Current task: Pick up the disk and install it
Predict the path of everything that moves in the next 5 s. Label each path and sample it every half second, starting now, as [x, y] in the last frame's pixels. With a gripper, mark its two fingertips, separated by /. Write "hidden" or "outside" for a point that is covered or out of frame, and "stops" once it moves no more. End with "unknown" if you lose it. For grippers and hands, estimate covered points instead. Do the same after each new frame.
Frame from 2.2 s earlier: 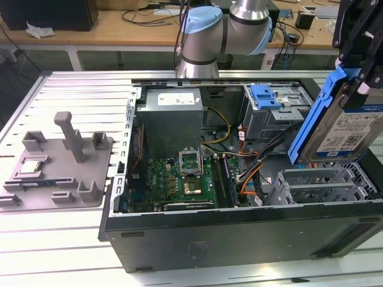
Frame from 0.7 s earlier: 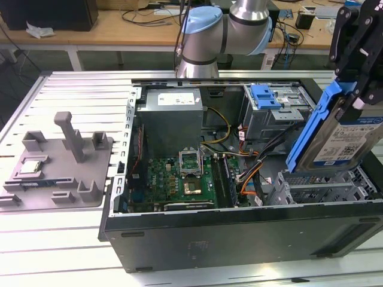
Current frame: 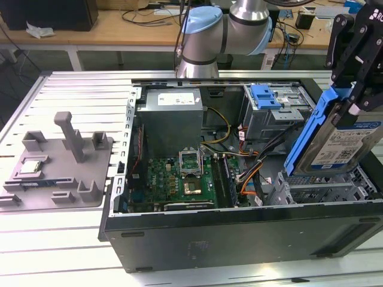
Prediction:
hard disk in blue caddy: [340, 135] [340, 136] [339, 137] [338, 139] [337, 141] [336, 143] [335, 144] [335, 145] [335, 146] stops
gripper: [330, 111]/[340, 125] [330, 111]/[340, 126] [329, 113]/[339, 128] [329, 115]/[338, 129] [327, 117]/[337, 132] [327, 119]/[336, 133] [326, 122]/[335, 136] [325, 123]/[335, 138] stops

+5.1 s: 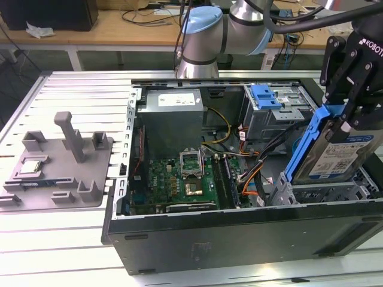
hard disk in blue caddy: [333, 148] [332, 151] [331, 153] [329, 156] [328, 159] [326, 162] [325, 165] [322, 170] [318, 177] [314, 184] [309, 191]
gripper: [324, 125]/[333, 140] [322, 128]/[331, 142] [321, 130]/[329, 145] [319, 133]/[328, 148] [317, 137]/[325, 151] [315, 140]/[323, 154] [313, 142]/[322, 156] [312, 144]/[320, 158] [311, 146]/[319, 160] [311, 147]/[319, 161] [308, 142]/[322, 166]

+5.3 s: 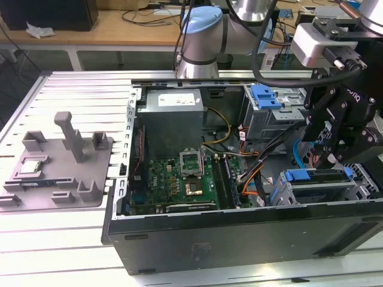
gripper: [308, 142]/[322, 166] [308, 142]/[322, 166] [308, 142]/[322, 166] [308, 142]/[321, 165] [305, 139]/[318, 161] [307, 140]/[320, 161] [308, 139]/[320, 161] [308, 138]/[320, 159] [309, 138]/[320, 159] [309, 136]/[319, 157] [302, 126]/[312, 144]

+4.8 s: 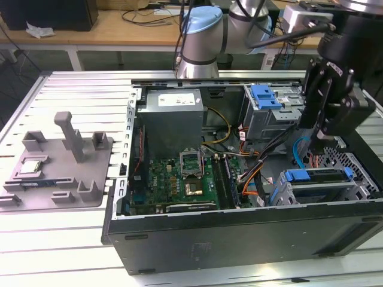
gripper: [304, 129]/[314, 148] [301, 123]/[310, 141] [304, 123]/[313, 140] [303, 122]/[312, 138] [302, 123]/[311, 138] [307, 122]/[317, 136] [311, 120]/[322, 132] [320, 115]/[331, 125] [327, 121]/[333, 127] [329, 124]/[334, 129] [331, 130]/[336, 134]

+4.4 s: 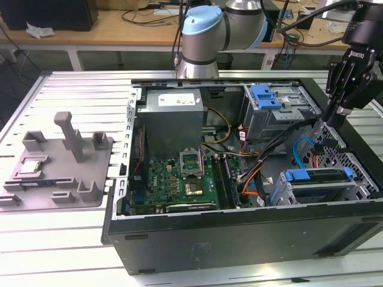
gripper: [329, 124]/[333, 128] [331, 129]/[336, 133] [331, 132]/[336, 135] [327, 131]/[332, 134] [329, 135]/[335, 138] [325, 138]/[330, 141] stops

